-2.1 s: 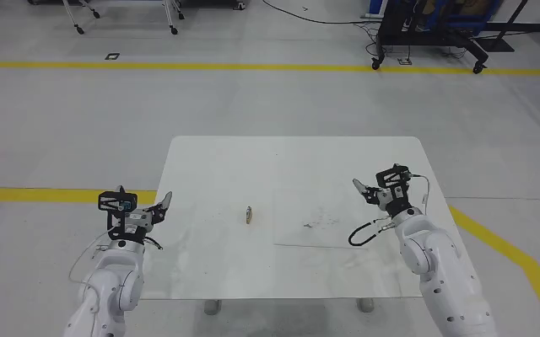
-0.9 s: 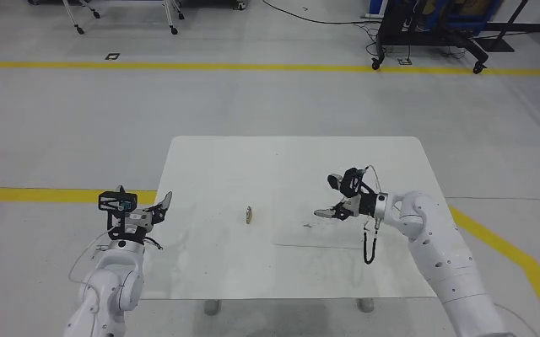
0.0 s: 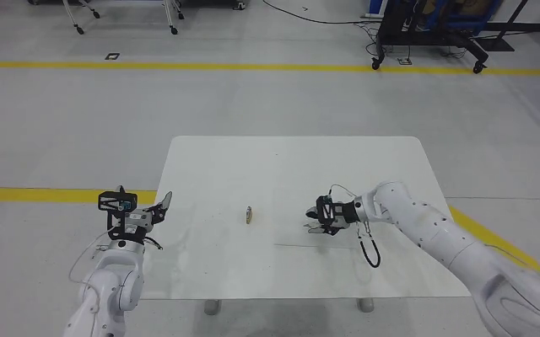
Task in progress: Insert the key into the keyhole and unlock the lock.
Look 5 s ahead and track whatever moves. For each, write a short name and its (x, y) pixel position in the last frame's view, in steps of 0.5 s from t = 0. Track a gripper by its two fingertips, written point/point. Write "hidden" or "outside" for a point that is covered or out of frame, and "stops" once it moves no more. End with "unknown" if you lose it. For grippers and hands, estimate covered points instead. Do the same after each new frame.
small silver key: (308, 226) (308, 226) (307, 222) (305, 220) (307, 212) (308, 204) (299, 192) (290, 191) (281, 192) (272, 193) (263, 195)
robot's left gripper: (122, 188)/(176, 194) (122, 188)/(176, 194) (122, 188)/(176, 194) (122, 188)/(176, 194) (122, 188)/(176, 194) (122, 188)/(176, 194) (158, 190)/(204, 203) (186, 189)/(222, 202) (244, 194)/(247, 201) (237, 191)/(230, 190) (249, 200)/(247, 204)
robot's right gripper: (310, 235)/(308, 215) (307, 232)/(305, 218) (304, 224)/(304, 223) (302, 221)/(302, 221) (298, 204)/(298, 204) (307, 202)/(307, 201) (300, 189)/(300, 188) (294, 189)/(294, 188) (281, 180)/(281, 180) (278, 180)/(278, 180) (266, 186)/(266, 186)

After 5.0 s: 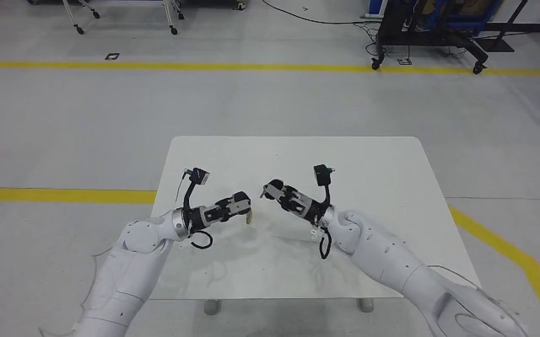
small silver key: (263, 195) (255, 199) (253, 196) (251, 194) (252, 200) (264, 225) (265, 227) (265, 229) (266, 231) (288, 205) (324, 186)
robot's left gripper: (249, 200)/(247, 204) (255, 202)/(254, 204) (256, 202)/(256, 202) (251, 198)/(251, 198) (251, 204)/(251, 204) (263, 228)/(263, 228) (263, 232)/(264, 232) (263, 233)/(263, 233) (262, 231)/(262, 232) (245, 202)/(247, 209) (236, 196)/(266, 215)
robot's right gripper: (266, 186)/(266, 186) (256, 192)/(256, 192) (256, 193)/(256, 193) (259, 198)/(258, 189) (263, 207)/(270, 182) (273, 238)/(280, 210) (268, 229)/(270, 221) (264, 230)/(265, 227) (265, 232)/(265, 232) (284, 209)/(284, 209) (331, 186)/(331, 185)

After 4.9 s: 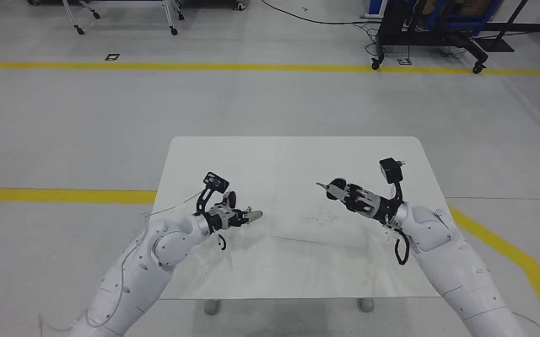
robot's left gripper: (236, 197)/(264, 215) (248, 202)/(265, 213) (255, 209)/(256, 210) (256, 206)/(257, 206) (248, 202)/(249, 203) (241, 201)/(256, 214) (240, 204)/(250, 212) (247, 210)/(248, 210) (248, 206)/(249, 206) (242, 202)/(256, 213) (246, 208)/(247, 208)

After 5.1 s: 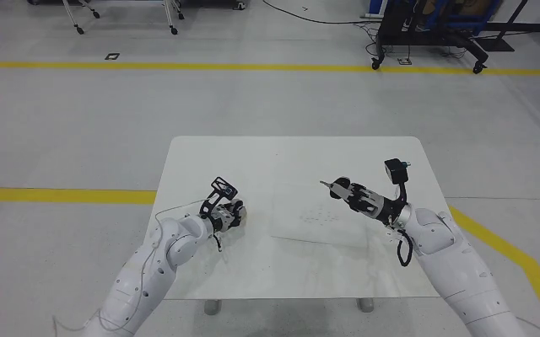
small silver key: (327, 185) (327, 185) (327, 185) (327, 185) (322, 179) (319, 169) (298, 167) (296, 168) (295, 183) (292, 191) (287, 193)
brass padlock: (243, 213) (243, 215) (242, 217) (245, 213) (251, 210) (254, 203) (263, 186) (266, 187) (267, 186) stops
robot's left gripper: (246, 208)/(247, 208) (241, 206)/(255, 219) (245, 214)/(245, 214) (246, 209)/(246, 210) (252, 202)/(253, 202) (253, 195)/(253, 195) (267, 181)/(267, 180) (270, 183)/(270, 182) (269, 178)/(269, 178) stops
robot's right gripper: (331, 186)/(331, 185) (331, 186)/(331, 185) (331, 186)/(331, 185) (331, 186)/(331, 185) (326, 181)/(326, 181) (323, 171)/(323, 171) (302, 168)/(302, 168) (301, 168)/(301, 168) (298, 188)/(298, 188) (294, 192)/(294, 192) (290, 192)/(290, 192)

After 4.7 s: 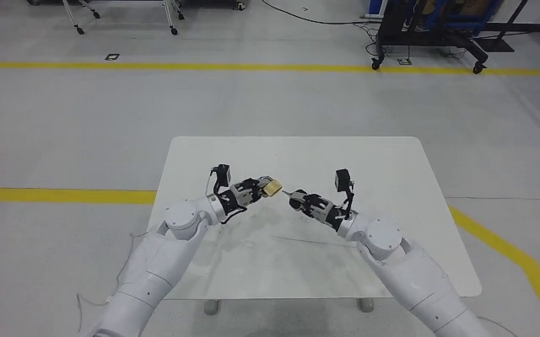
small silver key: (289, 194) (286, 193) (283, 192) (280, 194) (277, 197) (273, 200) (275, 200) stops
robot's right gripper: (291, 194)/(291, 194) (287, 193)/(287, 193) (285, 192)/(285, 192) (283, 195)/(283, 195) (281, 195)/(281, 195) (280, 193)/(280, 194) (278, 198)/(278, 198) (275, 200)/(276, 200) (275, 202)/(275, 202) (277, 199)/(277, 199) (280, 197)/(280, 197)

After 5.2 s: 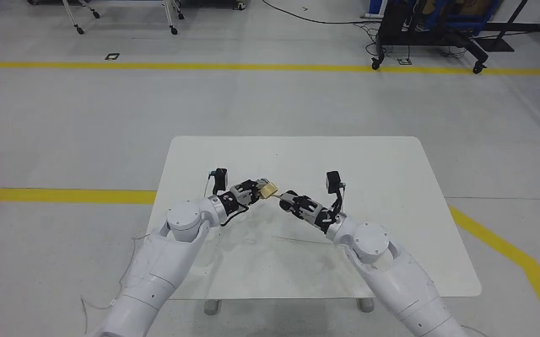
small silver key: (278, 196) (274, 198) (269, 201) (279, 197) (282, 192) (286, 190) (283, 190) (281, 190) (279, 188) stops
robot's right gripper: (281, 195)/(281, 195) (279, 195)/(279, 195) (272, 201)/(272, 201) (280, 197)/(280, 197) (283, 191)/(283, 192) (288, 190)/(288, 190) (285, 189)/(285, 189) (283, 191)/(283, 191) (281, 186)/(284, 193) (281, 181)/(290, 204) (286, 185)/(280, 205)

